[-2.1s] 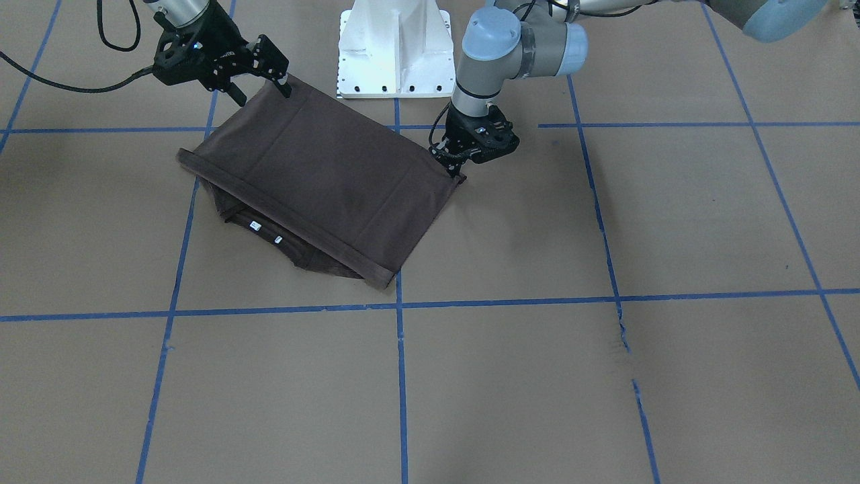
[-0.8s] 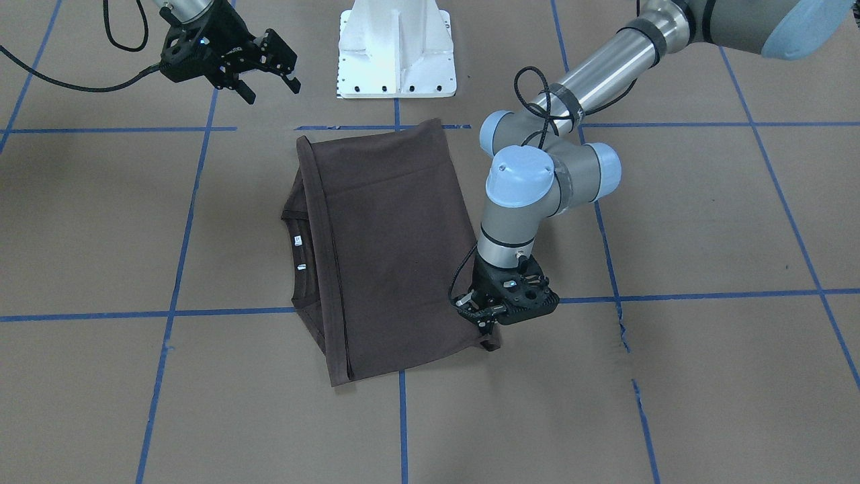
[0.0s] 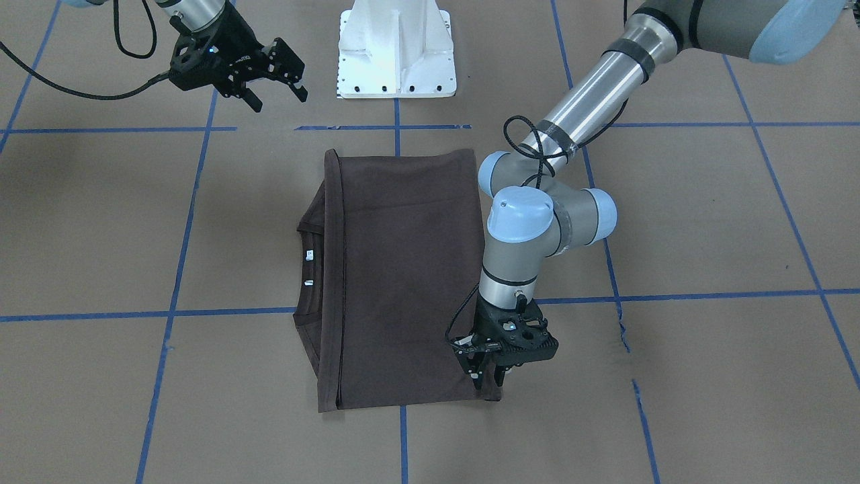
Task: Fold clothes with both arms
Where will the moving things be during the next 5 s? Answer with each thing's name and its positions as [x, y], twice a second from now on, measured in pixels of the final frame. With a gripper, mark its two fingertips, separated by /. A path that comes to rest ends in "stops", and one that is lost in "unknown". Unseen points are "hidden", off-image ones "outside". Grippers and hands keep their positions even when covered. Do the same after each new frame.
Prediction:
robot's left gripper: [492, 384]/[479, 386] [505, 370]/[454, 375] [528, 304]/[474, 305] [532, 260]/[476, 259] stops
robot's right gripper: [304, 100]/[263, 110] [305, 135]/[262, 141] [335, 162]/[288, 166] [357, 171]/[312, 174] [353, 171]/[310, 172] [347, 172]/[304, 173] [343, 174]/[300, 175] [338, 178]/[294, 178] [328, 182]/[283, 182] [295, 180]/[249, 182] [306, 169]/[260, 175]

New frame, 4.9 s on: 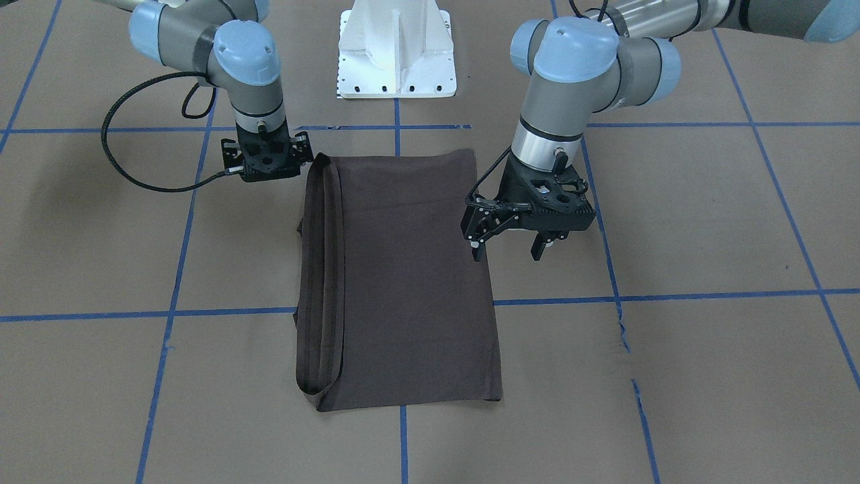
robot's right gripper: [295, 172]/[248, 177] [332, 159]/[288, 167] [341, 163]/[298, 171] [336, 169]/[293, 177] [329, 173]/[285, 179] [305, 182]/[260, 186] [297, 179]/[250, 185] [335, 185]/[289, 192] [339, 185]/[295, 192] [331, 189]/[287, 194] [310, 199]/[264, 202]

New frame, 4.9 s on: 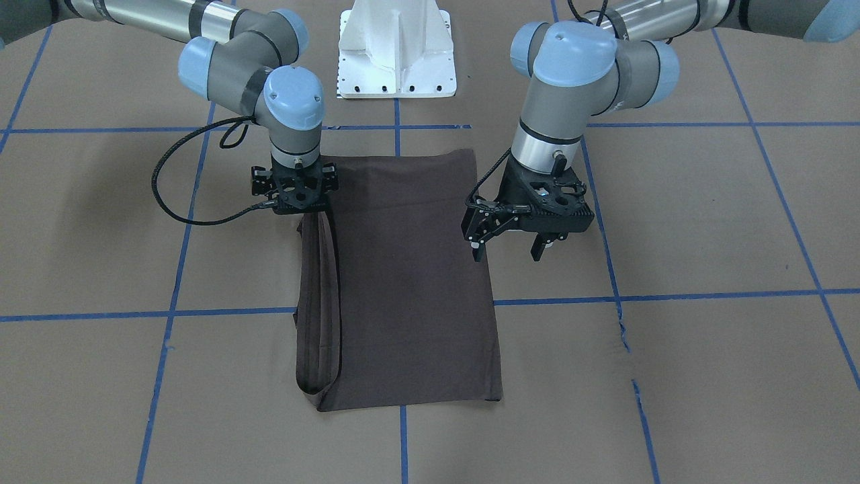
robot's left gripper: [532, 259]/[478, 259] [529, 257]/[475, 257] [519, 225]/[470, 225] [487, 170]/[448, 178] [480, 157]/[445, 167] [479, 158]/[447, 168] [475, 159]/[450, 166] [463, 160]/[460, 161] [459, 155]/[457, 156] stops
robot's right gripper: [318, 196]/[273, 200] [289, 206]/[240, 207] [310, 187]/[258, 194] [326, 171]/[275, 179] [332, 169]/[280, 178] [332, 169]/[281, 177] [332, 169]/[280, 178] [331, 169]/[280, 178] [334, 167]/[284, 168] [349, 161]/[308, 148] [350, 169]/[314, 153]

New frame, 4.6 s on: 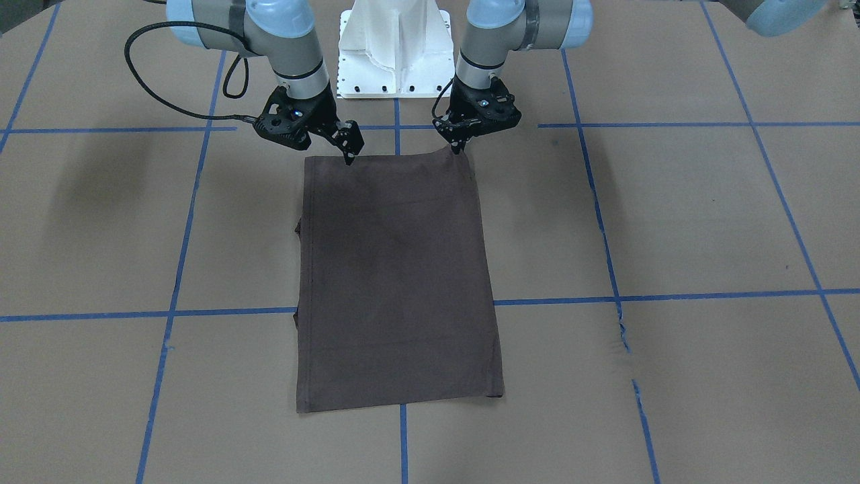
dark brown T-shirt: [395, 282] [395, 282] [395, 282] [396, 282] [396, 282] [400, 267] [405, 247] [409, 236] [412, 244] [415, 252] [416, 263]
robot's left gripper: [456, 152]/[455, 153] [456, 152]/[455, 152] [456, 151]/[454, 152] [456, 152]/[455, 152] [457, 152]/[455, 152] [456, 150]/[455, 151] [456, 130]/[454, 130] [455, 94]/[453, 95] [457, 101]/[455, 101] [472, 142]/[470, 142] [484, 184]/[482, 184]
robot's right gripper: [349, 162]/[310, 148] [349, 171]/[314, 155] [346, 177]/[312, 159] [343, 178]/[316, 164] [340, 175]/[332, 171] [342, 173]/[341, 172] [346, 159]/[345, 159] [350, 124]/[348, 123] [351, 143]/[349, 142] [359, 203]/[358, 202] [348, 235]/[346, 234]

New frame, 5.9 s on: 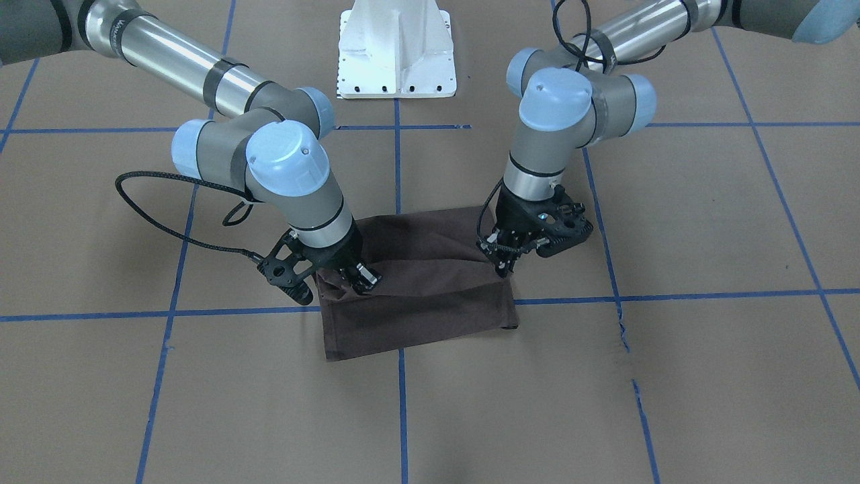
robot's left gripper: [503, 273]/[501, 274] [579, 344]/[540, 360] [590, 321]/[542, 335] [668, 298]/[615, 302] outside/[831, 272] outside outside outside stops
robot's right gripper: [361, 288]/[359, 287] [343, 368]/[317, 350] [340, 367]/[291, 340] [243, 332]/[183, 319] outside outside outside outside outside outside outside

